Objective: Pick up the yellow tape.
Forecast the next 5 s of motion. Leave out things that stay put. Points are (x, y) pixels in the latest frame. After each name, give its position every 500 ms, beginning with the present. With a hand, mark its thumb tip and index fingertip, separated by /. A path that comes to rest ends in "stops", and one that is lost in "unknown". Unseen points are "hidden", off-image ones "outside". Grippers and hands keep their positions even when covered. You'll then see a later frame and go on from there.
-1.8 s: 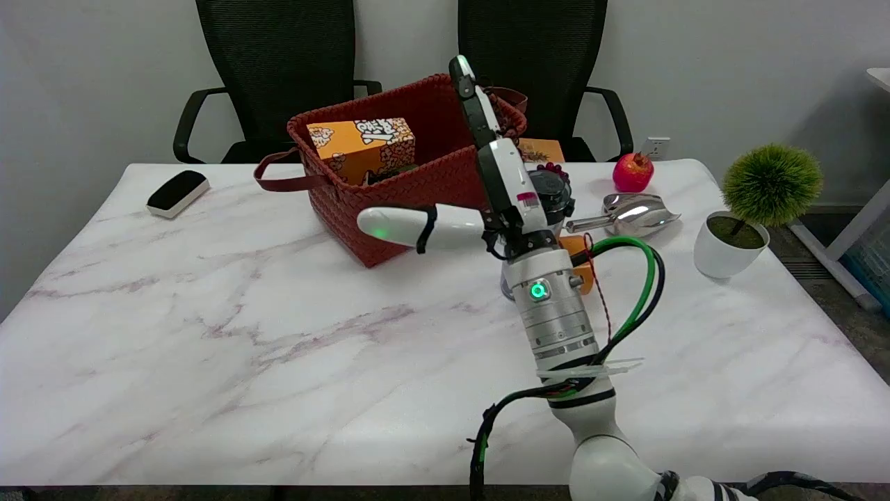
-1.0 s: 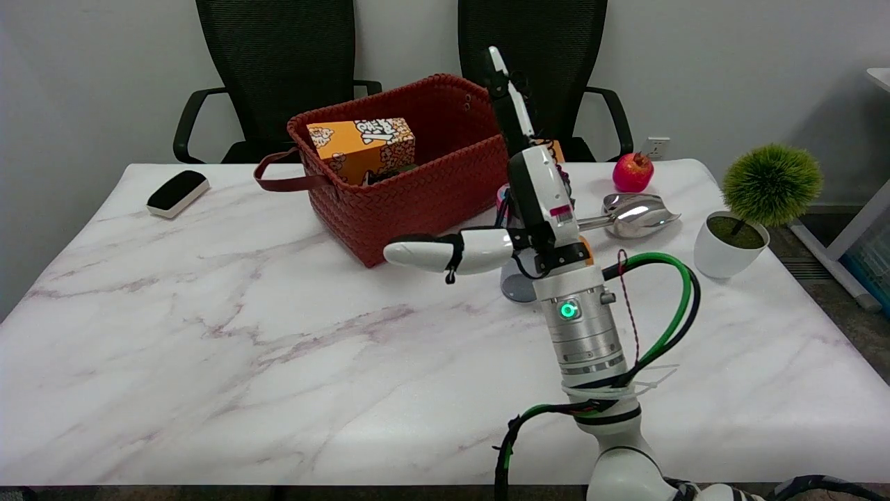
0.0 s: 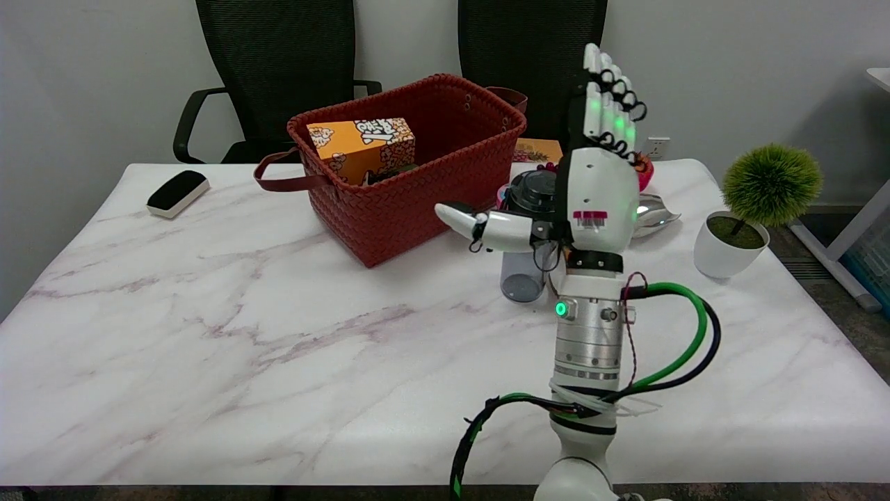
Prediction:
white five-fingered robot hand: (437, 209)/(591, 46) (473, 230)/(642, 103) (477, 251)/(621, 138) (481, 273)/(599, 174) (476, 280)/(587, 184) (485, 284)/(596, 186) (502, 291)/(618, 192) (516, 295)/(632, 202) (522, 293)/(629, 212) (523, 295)/(624, 218) (522, 289)/(618, 215)

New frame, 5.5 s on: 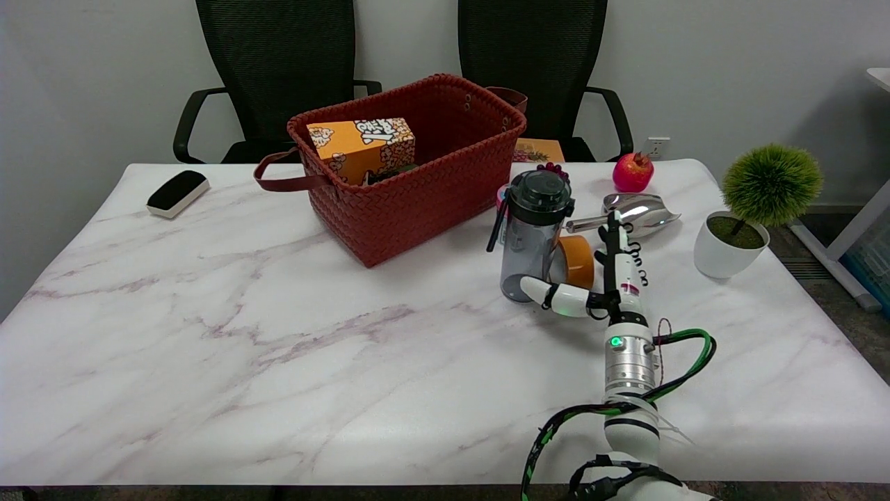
clear water bottle with black lid: (530, 235) (530, 235) (530, 235) (530, 235) (530, 235) (523, 230) (498, 219) (491, 217) stops
white five-fingered robot hand: (521, 283)/(612, 212) (523, 284)/(612, 212) (526, 286)/(617, 211) (536, 282)/(622, 209) (545, 277)/(622, 209) (540, 278)/(612, 211) (555, 265)/(609, 212) (549, 264)/(613, 208) (536, 275)/(616, 205) (528, 287)/(608, 208) (526, 287)/(587, 217)

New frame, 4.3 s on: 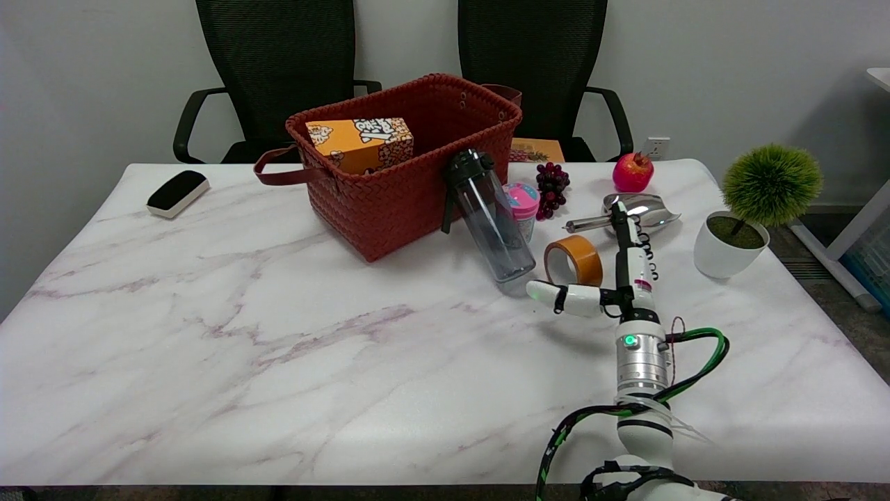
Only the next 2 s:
yellow tape roll: (573, 264) (576, 273) (578, 283) (578, 277) (578, 271)
white five-fingered robot hand: (528, 287)/(616, 205) (526, 287)/(595, 214) (524, 287)/(574, 223) (527, 271)/(569, 220) (530, 255)/(563, 218)

